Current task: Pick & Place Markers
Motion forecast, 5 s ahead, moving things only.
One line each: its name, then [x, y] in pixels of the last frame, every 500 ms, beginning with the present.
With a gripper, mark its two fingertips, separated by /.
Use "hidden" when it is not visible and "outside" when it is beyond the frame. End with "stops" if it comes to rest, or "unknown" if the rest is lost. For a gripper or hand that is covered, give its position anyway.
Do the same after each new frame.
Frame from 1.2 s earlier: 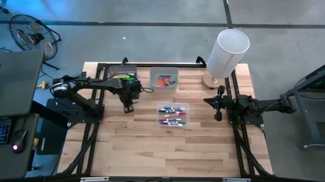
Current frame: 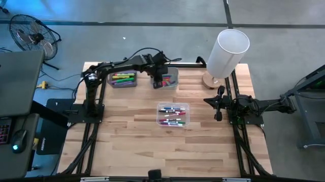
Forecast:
robot's left gripper: [161, 76]/[162, 80] [162, 88]/[163, 90] [147, 106]/[147, 106] [131, 110]/[131, 110] [126, 113]/[126, 113] [128, 109]/[128, 109] [129, 105]/[129, 105] stops

